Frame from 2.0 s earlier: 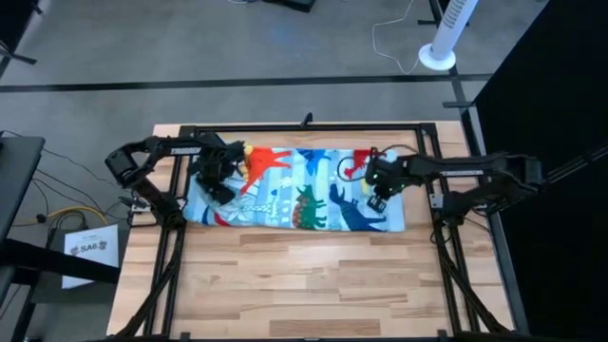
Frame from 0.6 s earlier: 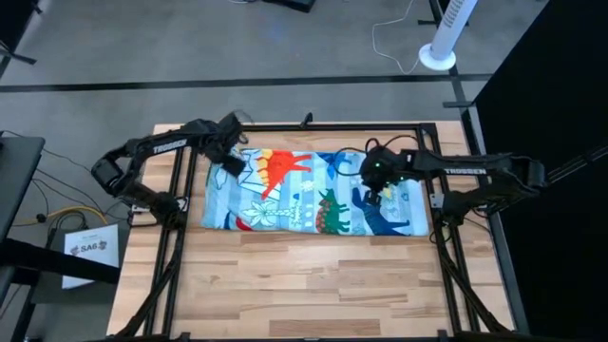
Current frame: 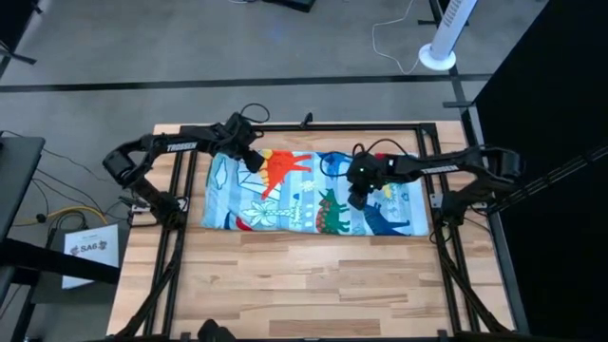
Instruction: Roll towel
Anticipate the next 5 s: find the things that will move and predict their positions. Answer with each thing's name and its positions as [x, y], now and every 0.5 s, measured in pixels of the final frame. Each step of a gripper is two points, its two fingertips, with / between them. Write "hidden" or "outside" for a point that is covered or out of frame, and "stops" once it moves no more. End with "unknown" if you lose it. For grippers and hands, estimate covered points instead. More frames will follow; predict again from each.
left gripper: [238, 161]/[250, 155] [223, 158]/[233, 151] [218, 158]/[227, 152] [218, 165]/[226, 159] [216, 174]/[226, 167] [221, 197]/[227, 187] [218, 211]/[222, 202] [215, 217]/[219, 209] [210, 230]/[215, 223] [207, 240]/[213, 233] [213, 239]/[218, 232]
right gripper: [359, 190]/[357, 183] [360, 191]/[358, 185] [363, 189]/[362, 184] [365, 189]/[363, 183] [363, 190]/[361, 185] [360, 195]/[358, 189] [357, 200]/[355, 194] [354, 203]/[352, 197] [355, 204]/[353, 198] [358, 203]/[356, 197] [362, 203]/[360, 197]

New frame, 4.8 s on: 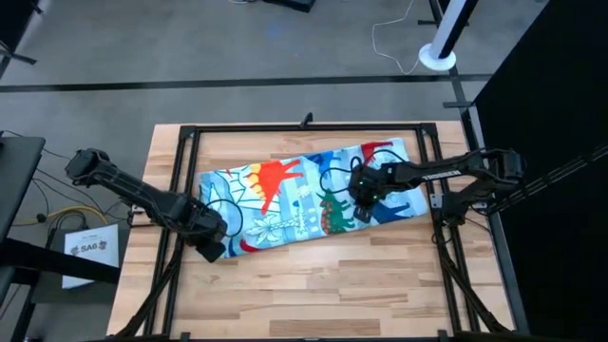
dinosaur print towel: [312, 197] [312, 197] [300, 204] [307, 203] [314, 203] [315, 202] [312, 202] [302, 201] stops
left gripper: [208, 241]/[214, 235] [220, 235]/[225, 229] [212, 246]/[217, 240] [222, 220]/[226, 215] [232, 195]/[236, 189] [246, 193]/[249, 187] [263, 206]/[266, 201] [254, 207]/[257, 202] [264, 199]/[267, 193] [271, 194]/[274, 189] [294, 198]/[296, 193]
right gripper: [362, 200]/[360, 195] [362, 207]/[360, 201] [363, 209]/[361, 203] [368, 215]/[366, 209] [373, 220]/[371, 214] [378, 223]/[376, 217] [383, 224]/[381, 218] [385, 233]/[381, 225] [391, 232]/[385, 217] [388, 229]/[384, 213] [386, 219]/[383, 209]

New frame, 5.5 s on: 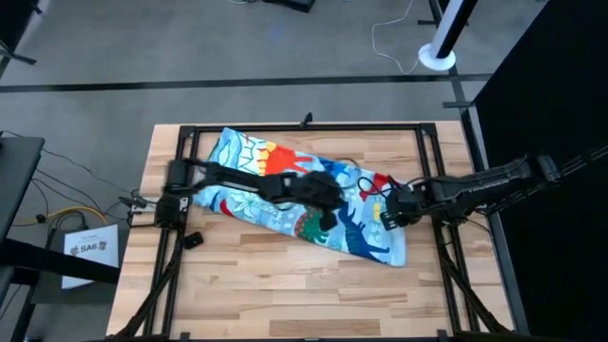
dinosaur print towel: [304, 196] [300, 193] [293, 191] stops
left gripper: [321, 204]/[323, 199] [331, 210]/[333, 204] [330, 207]/[332, 201] [329, 206]/[331, 200] [329, 205]/[331, 199] [325, 203]/[327, 198] [325, 214]/[327, 208] [327, 218]/[329, 212] [329, 222]/[331, 217] stops
right gripper: [385, 207]/[384, 203] [372, 199]/[371, 195] [359, 197]/[358, 193] [367, 195]/[365, 186] [374, 194]/[372, 179] [379, 185]/[378, 169] [365, 181]/[365, 165] [361, 177]/[361, 167] [357, 173]/[357, 168] stops

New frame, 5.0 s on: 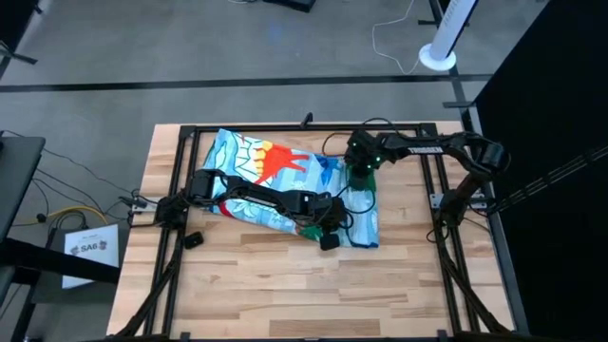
left gripper: [332, 224]/[333, 219] [332, 224]/[333, 219] [332, 224]/[333, 219] [332, 224]/[333, 219] [332, 224]/[333, 219] [332, 224]/[333, 219] [332, 224]/[334, 219] [331, 224]/[333, 219] [331, 218]/[333, 212] [332, 207]/[333, 201] [339, 199]/[341, 193]
right gripper: [353, 173]/[353, 166] [362, 186]/[360, 178] [365, 194]/[363, 187] [359, 195]/[357, 190] [363, 193]/[361, 187] [363, 199]/[361, 193] [363, 207]/[361, 202] [357, 214]/[355, 209] [361, 201]/[359, 196] [374, 176]/[372, 170] [366, 175]/[364, 169]

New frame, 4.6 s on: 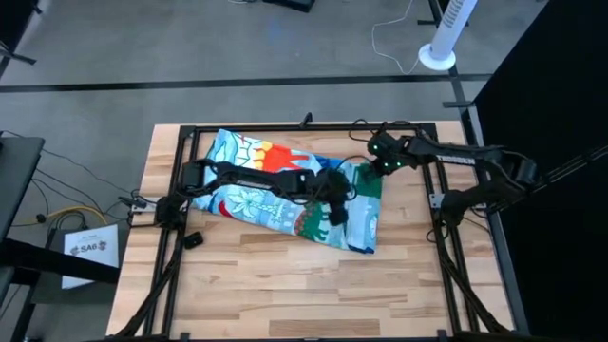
right gripper: [371, 174]/[370, 168] [367, 174]/[365, 169] [369, 174]/[367, 168] [362, 179]/[360, 173] [371, 175]/[370, 169] [365, 186]/[363, 181] [370, 184]/[368, 179] [364, 192]/[362, 187] [371, 188]/[369, 182] [366, 187]/[364, 181] [366, 192]/[364, 186]

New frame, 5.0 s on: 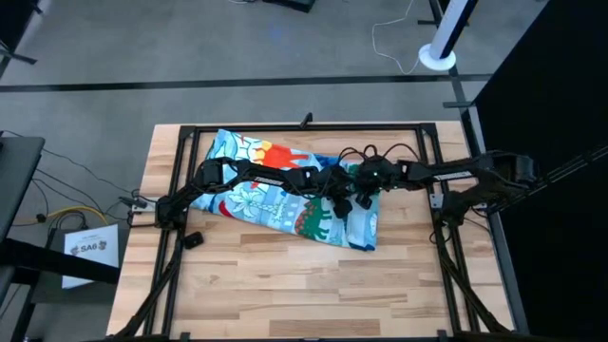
right gripper: [366, 192]/[364, 186] [382, 185]/[380, 180] [376, 180]/[375, 174] [372, 178]/[370, 172] [369, 178]/[367, 173] [369, 177]/[367, 172] [377, 173]/[375, 167] [372, 174]/[370, 168] [369, 175]/[367, 169] stops

